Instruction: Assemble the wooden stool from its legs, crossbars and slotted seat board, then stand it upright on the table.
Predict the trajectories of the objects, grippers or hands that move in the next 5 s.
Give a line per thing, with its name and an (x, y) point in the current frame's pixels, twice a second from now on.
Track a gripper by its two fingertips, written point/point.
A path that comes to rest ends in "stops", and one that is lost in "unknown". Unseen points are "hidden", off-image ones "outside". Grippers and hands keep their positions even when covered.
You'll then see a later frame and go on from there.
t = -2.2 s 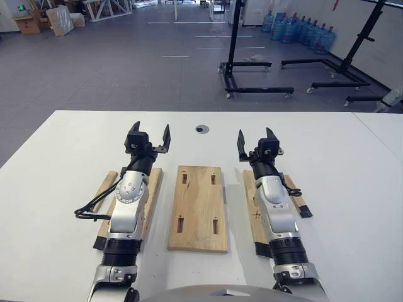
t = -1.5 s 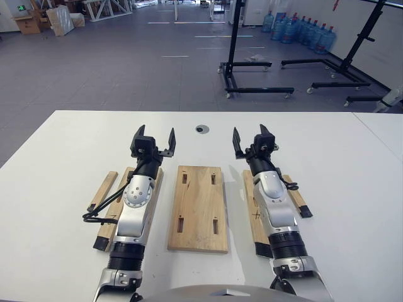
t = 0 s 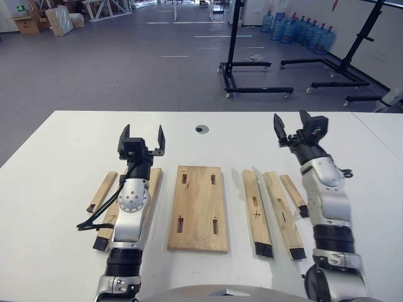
short wooden crossbar: (296, 196) (296, 197) (295, 198) (278, 173) (251, 131) (226, 114) (205, 133) (184, 152) (182, 149) (174, 149) (146, 159)
left gripper: (129, 124)/(160, 125) (113, 132)/(147, 130) (111, 130)/(145, 128) (116, 126)/(148, 124) (123, 121)/(153, 120) (138, 120)/(162, 120) (162, 126)/(177, 127) (187, 131)/(191, 134) (182, 130)/(187, 131) (173, 131)/(177, 131) (143, 142)/(148, 142)
right gripper: (275, 113)/(300, 109) (289, 175)/(312, 173) (286, 201)/(302, 201) (270, 175)/(283, 175) (244, 134)/(257, 133) (220, 117)/(233, 115) (201, 136)/(214, 134) (181, 156)/(194, 152) (182, 158)/(194, 153) (188, 156)/(199, 150) (212, 141)/(224, 137)

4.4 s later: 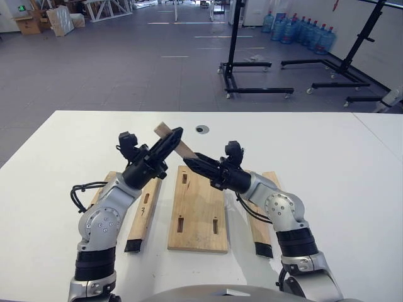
short wooden crossbar: (180, 147) (151, 157) (122, 168) (105, 175) (108, 180) (107, 181) (104, 181) (104, 181) (106, 179) (106, 181) (107, 184)
left gripper: (179, 128)/(183, 129) (149, 139)/(154, 140) (119, 151)/(125, 150) (100, 158)/(107, 158) (104, 165)/(111, 165) (103, 166)/(110, 165) (99, 166)/(106, 165) (98, 166)/(105, 165) (101, 164)/(109, 163) stops
right gripper: (183, 159)/(195, 153) (207, 144)/(219, 140) (231, 128)/(243, 127) (245, 119)/(258, 120) (245, 120)/(259, 120) (244, 120)/(257, 121) (244, 120)/(257, 121) (243, 120)/(257, 121) (242, 119)/(256, 120) (242, 117)/(256, 118) (243, 115)/(256, 115)

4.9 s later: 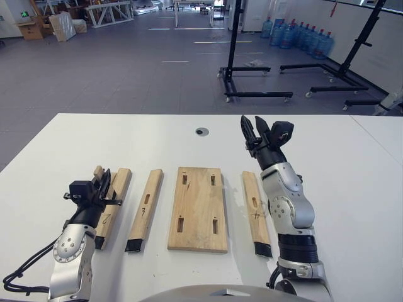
short wooden crossbar: (106, 184) (107, 184) (109, 185) (110, 185) (110, 185) (110, 185) (110, 185) (110, 185) (110, 184) (108, 170) (105, 114)
wooden leg marked 2: (111, 208) (111, 209) (111, 209) (111, 209) (111, 209) (111, 209) (111, 209) (111, 209) (115, 201) (116, 187) (130, 129)
left gripper: (101, 169)/(109, 169) (95, 145)/(107, 145) (90, 121)/(106, 122) (85, 97)/(105, 99) (103, 122)/(119, 123) (74, 134)/(91, 133) (70, 198)/(86, 196) (96, 204)/(115, 208) (101, 211)/(120, 215) (103, 199)/(121, 202) (117, 146)/(136, 149)
right gripper: (242, 115)/(256, 116) (244, 113)/(257, 114) (245, 111)/(258, 112) (246, 109)/(259, 110) (246, 107)/(259, 108) (247, 106)/(260, 108) (249, 109)/(262, 110) (248, 113)/(261, 115) (248, 114)/(261, 116) (247, 113)/(261, 115) (238, 112)/(250, 111)

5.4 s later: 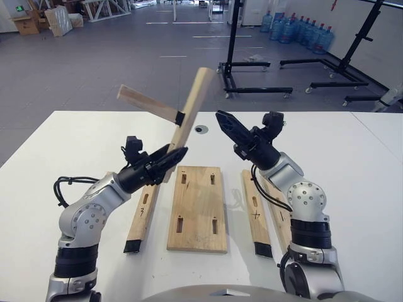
short wooden crossbar: (151, 105) (173, 121) (163, 121) (169, 108) (185, 131) (195, 144) (194, 143) (193, 144) (193, 150) (192, 151) (199, 147)
wooden leg marked 2: (187, 125) (208, 144) (203, 142) (213, 124) (221, 137) (225, 145) (224, 144) (224, 145) (224, 149) (222, 149) (227, 148)
left gripper: (173, 143)/(188, 148) (186, 160)/(201, 171) (182, 162)/(196, 172) (179, 159)/(192, 170) (170, 157)/(180, 167) (164, 155)/(173, 165) (165, 155)/(174, 165) stops
right gripper: (215, 113)/(219, 110) (217, 111)/(212, 108) (217, 116)/(224, 114) (226, 104)/(235, 102) (225, 125)/(231, 117) (224, 138)/(229, 127) (223, 139)/(229, 127) (223, 140)/(229, 128) (224, 145)/(229, 132) (222, 144)/(226, 131) (216, 152)/(220, 137)

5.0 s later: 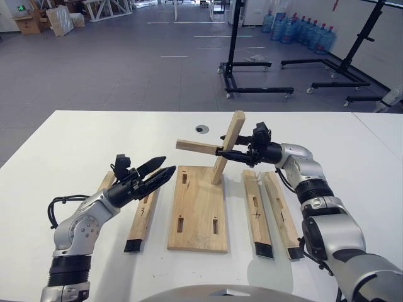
wooden leg marked 1: (283, 215) (283, 215) (283, 215) (280, 214) (276, 195) (263, 121) (225, 137) (201, 172) (197, 174) (162, 156) (162, 151)
left gripper: (166, 157)/(176, 167) (165, 161)/(176, 171) (140, 146)/(167, 150) (131, 140)/(163, 139) (139, 135)/(170, 137) (168, 133)/(188, 148) (185, 146)/(201, 166) (194, 155)/(203, 170) (194, 154)/(199, 164) (161, 141)/(169, 151) (163, 137)/(170, 149)
right gripper: (216, 152)/(220, 137) (234, 158)/(239, 141) (256, 166)/(277, 160) (264, 213)/(287, 205) (264, 194)/(279, 190) (256, 134)/(270, 128) (223, 152)/(232, 141) (202, 186)/(208, 170) (202, 190)/(205, 173) (213, 181)/(215, 162) (216, 175)/(218, 156)

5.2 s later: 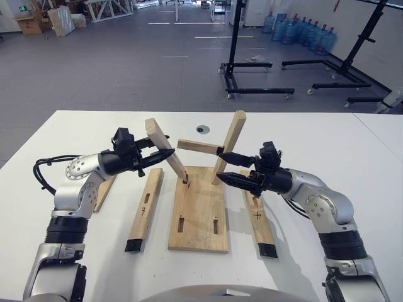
short wooden crossbar: (200, 147) (200, 147) (200, 145) (204, 154) (203, 156) (203, 157) (205, 157) (206, 159) (207, 162) stops
wooden leg marked 2: (228, 148) (228, 148) (227, 146) (232, 154) (232, 154) (232, 156) (234, 156) (235, 156) (236, 156) stops
wooden leg marked 1: (167, 151) (167, 153) (166, 152) (170, 160) (169, 159) (173, 156) (177, 158) (178, 159) stops
slotted wooden seat board: (198, 208) (198, 208) (199, 207) (206, 218) (208, 220) (208, 221) (209, 221) (210, 221) (212, 222) stops
left gripper: (169, 137)/(175, 150) (171, 141)/(174, 156) (170, 140)/(172, 154) (174, 148)/(176, 162) (173, 147)/(174, 160) (176, 142)/(178, 151) (182, 146)/(182, 156) (183, 147)/(184, 158) (184, 149)/(185, 160) stops
right gripper: (216, 174)/(218, 155) (217, 170)/(218, 149) (212, 171)/(214, 150) (219, 159)/(220, 135) (230, 123)/(239, 98) (224, 139)/(231, 113) (214, 127)/(226, 98) (202, 128)/(214, 98) (189, 160)/(193, 130) (208, 153)/(214, 125) (278, 81)/(292, 64)

